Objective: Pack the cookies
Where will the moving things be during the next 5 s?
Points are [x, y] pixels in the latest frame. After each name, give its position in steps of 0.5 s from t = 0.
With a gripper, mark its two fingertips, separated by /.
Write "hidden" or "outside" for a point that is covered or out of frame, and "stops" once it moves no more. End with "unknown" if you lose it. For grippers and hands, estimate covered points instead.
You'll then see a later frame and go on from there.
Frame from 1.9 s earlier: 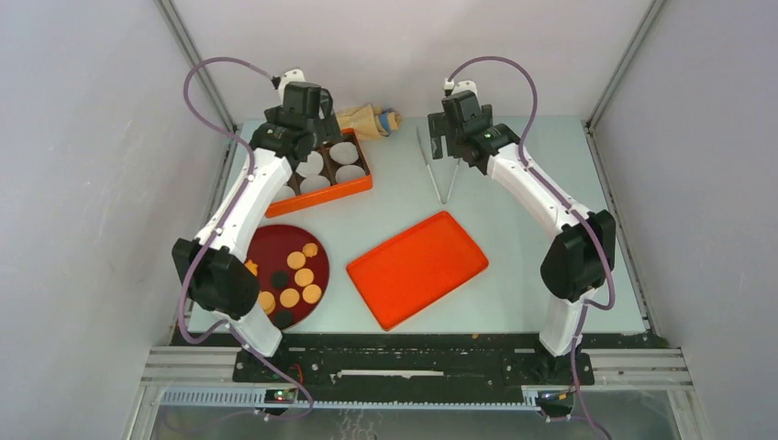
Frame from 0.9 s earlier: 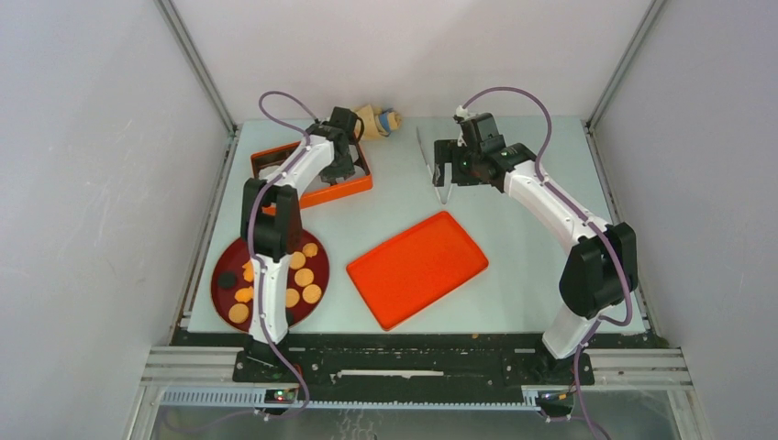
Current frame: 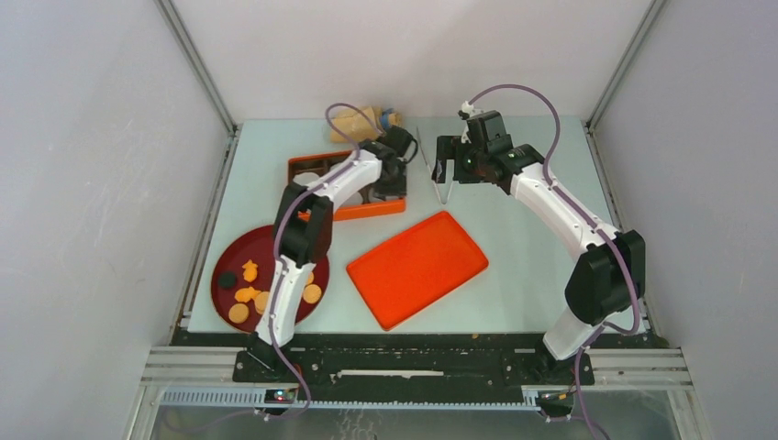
orange compartment box with paper cups: [346, 185] [374, 197] [379, 199] [378, 199] [377, 196] [373, 177] [370, 165] stops
flat orange lid: [417, 270] [425, 279] [427, 281] [427, 281] [427, 281] [435, 273] [442, 270] [445, 269] [445, 269] [445, 269] [465, 267]
dark red plate of cookies: [270, 278] [270, 278] [270, 278] [270, 278] [270, 278] [270, 278] [270, 278] [270, 278] [274, 278] [284, 276] [331, 252]
orange fish-shaped cookie: [249, 270] [249, 270] hidden [249, 270] [249, 270] [249, 270] hidden hidden hidden hidden [336, 231]
round black cookie: hidden hidden [278, 278] hidden hidden hidden hidden [278, 278] [284, 278] [293, 276] [339, 254]
round golden cookie: hidden hidden [295, 260] hidden hidden hidden hidden [295, 260] [301, 259] [309, 257] [355, 238]
round golden cookie: [264, 301] [264, 301] hidden [264, 301] [264, 301] [264, 301] hidden [264, 301] [268, 300] [278, 298] [324, 273]
robot's left gripper: [387, 199]/[400, 199] [419, 224]/[432, 225] [382, 190]/[397, 189] [378, 246]/[388, 248] [378, 234]/[388, 234] [371, 209]/[380, 208] [350, 190]/[358, 188] [327, 212]/[337, 210] [315, 269]/[326, 266] [325, 265]/[334, 264] [384, 232]/[393, 231]
robot's right gripper: [434, 176]/[466, 176] [449, 177]/[482, 179] [445, 181]/[478, 181] [428, 253]/[459, 249] [440, 260]/[469, 267] [463, 247]/[489, 263] [473, 243]/[500, 260] [452, 208]/[483, 214] [456, 216]/[488, 220] [457, 216]/[489, 220] [465, 209]/[498, 215]

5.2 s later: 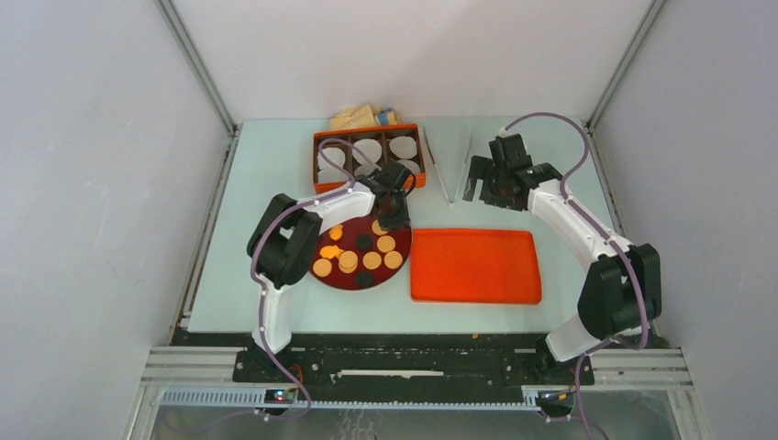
orange compartment box with paper cups: [368, 159] [368, 159] [365, 164] [358, 178] [356, 190] stops
dark red plate of cookies: [356, 239] [359, 239] [360, 246] [358, 262] [358, 277] stops
metal tongs: [449, 167] [449, 167] [449, 167] [449, 167] [449, 167] [449, 167] [449, 167] [456, 169] [470, 185] [474, 228] [475, 215]
orange fish-shaped cookie: [336, 231] [340, 230] [342, 234] [339, 249] [337, 262] stops
round black cookie: [363, 242] [368, 241] [370, 247] [368, 262] [366, 277] stops
round golden cookie: [379, 227] [384, 227] [387, 232] [384, 246] [383, 260] stops
round golden cookie: [348, 260] [351, 259] [353, 265] [351, 281] [349, 296] stops
robot's left gripper: [399, 231]/[408, 229] [388, 205]/[398, 202] [352, 172]/[361, 169] [351, 203]/[360, 200] [354, 212]/[363, 209] [355, 192]/[367, 189] [345, 217]/[356, 214] stops
robot's right gripper: [468, 197]/[501, 204] [465, 186]/[497, 194] [456, 187]/[487, 194] [451, 173]/[480, 180] [450, 190]/[480, 192] [446, 174]/[476, 177] [439, 194]/[468, 195] [453, 194]/[459, 194] [465, 208]/[471, 209] [469, 253]/[476, 254] [470, 238]/[480, 238]

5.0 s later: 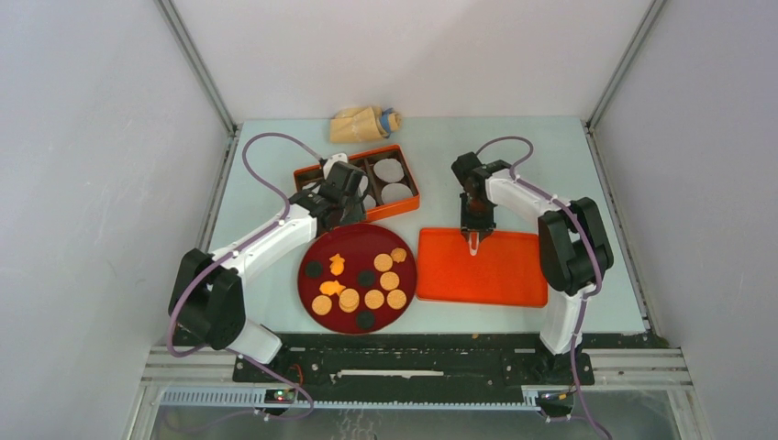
metal tongs: [474, 215] [479, 212] [479, 211] [481, 208] [485, 195] [477, 177] [462, 178] [435, 219] [404, 259] [386, 276] [374, 278]
robot's left gripper: [350, 215]/[361, 213] [352, 217]/[363, 214] [352, 216]/[364, 213] [352, 215]/[364, 213] [353, 198]/[365, 196] [349, 200]/[361, 198] [350, 190]/[363, 187] [318, 202]/[333, 197] [310, 202]/[325, 196] stops
robot's right gripper: [470, 239]/[480, 239] [467, 227]/[494, 229] [469, 227]/[492, 229] [470, 227]/[486, 229] [476, 213]/[485, 215] [470, 193]/[479, 193] [459, 190]/[471, 189] [436, 236]/[447, 232] [409, 281]/[422, 272] [392, 296]/[404, 286] [378, 298]/[391, 287]

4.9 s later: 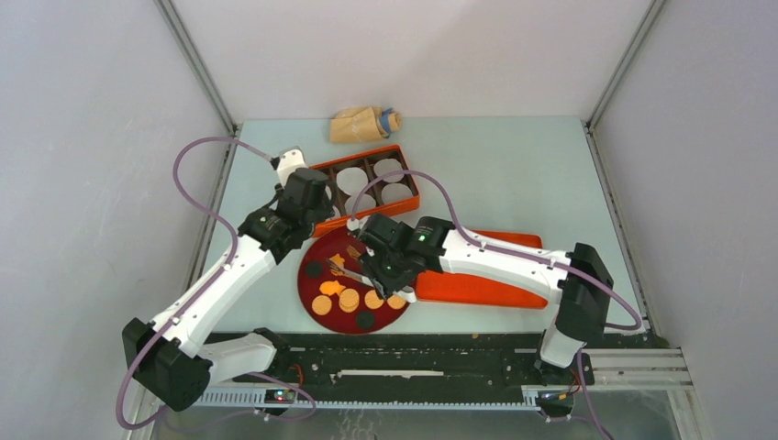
metal tongs: [374, 277] [372, 281] [368, 252] [371, 260] [371, 273] [370, 276] [372, 239] [374, 190] [379, 191] [377, 193] [397, 232]
orange fish-shaped cookie: [337, 264] [339, 260] [339, 259] [339, 259] [339, 258] [339, 255] [343, 216] [351, 169] [360, 176] [356, 182] [356, 182]
robot's left gripper: [308, 207]/[324, 201] [306, 209]/[323, 203] [302, 209]/[319, 203] [299, 204]/[316, 198] [294, 205]/[312, 198] [289, 206]/[309, 198] [292, 206]/[312, 198] [294, 206]/[314, 199] [288, 207]/[308, 199] [290, 208]/[311, 199] [296, 205]/[316, 197]
robot's right gripper: [380, 296]/[393, 286] [377, 302]/[389, 293] [375, 271]/[385, 264] [378, 280]/[387, 272] [378, 292]/[388, 285] [376, 296]/[386, 289] [378, 262]/[387, 257] [378, 200]/[386, 197] [382, 207]/[390, 204] [383, 208]/[395, 203] [404, 254]/[416, 246]

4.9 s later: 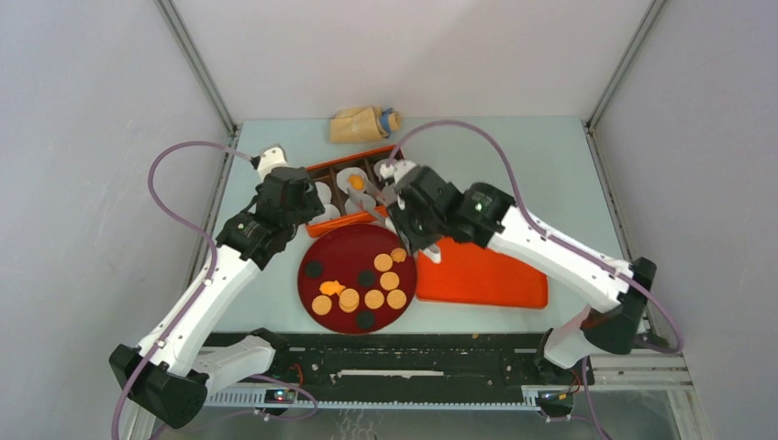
metal tongs: [396, 224] [404, 292] [403, 307] [394, 292] [392, 231] [402, 191] [404, 183] [404, 196] [400, 256] [411, 288] [407, 285]
round black cookie: [366, 278] [366, 278] [365, 278] [364, 269] [369, 211] [386, 175] stops
robot's right gripper: [402, 242]/[414, 235] [415, 316]/[425, 307] [413, 326]/[425, 316] [402, 310]/[413, 302] [397, 228]/[409, 222] [404, 201]/[415, 198] [408, 197]/[420, 193] [407, 197]/[420, 193] [418, 294]/[430, 284] [417, 314]/[430, 305] [411, 301]/[423, 294]

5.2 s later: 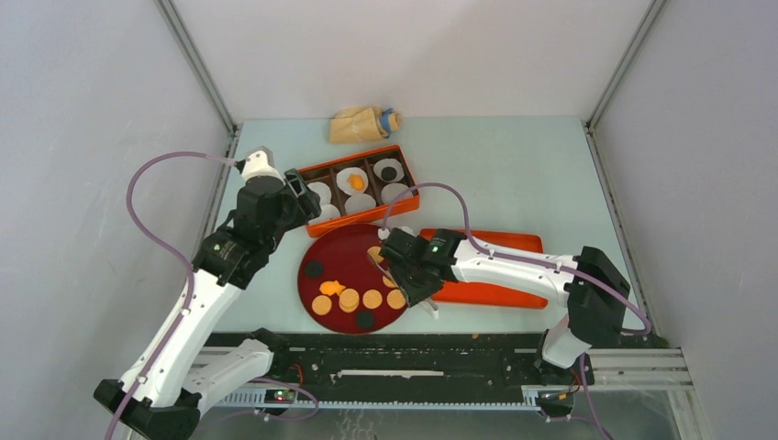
metal tongs: [405, 282] [369, 240] [347, 210] [342, 205] [353, 210] [384, 250] [390, 310] [387, 319] [386, 309] [393, 274] [396, 260]
round golden cookie: [376, 254] [341, 218] [324, 194] [322, 197] stops
round golden cookie: [349, 298] [349, 298] [349, 298] [349, 298] [349, 298] [349, 298] [348, 297] [346, 296] [348, 289] [360, 250] [367, 236]
robot's left gripper: [294, 204]/[317, 195] [291, 204]/[314, 195] [278, 208]/[301, 198] [279, 208]/[303, 198] [278, 207]/[302, 198] [287, 207]/[311, 198] [292, 207]/[315, 198] [289, 207]/[313, 198] [288, 207]/[312, 198] [293, 207]/[317, 198] [296, 207]/[320, 198]
robot's right gripper: [410, 302]/[422, 295] [371, 246]/[383, 239] [350, 224]/[360, 218] [346, 222]/[358, 215] [355, 220]/[366, 214] [383, 270]/[395, 258] [404, 333]/[414, 320] [398, 334]/[409, 322] [396, 330]/[406, 319] [402, 279]/[413, 271] [401, 276]/[412, 269]

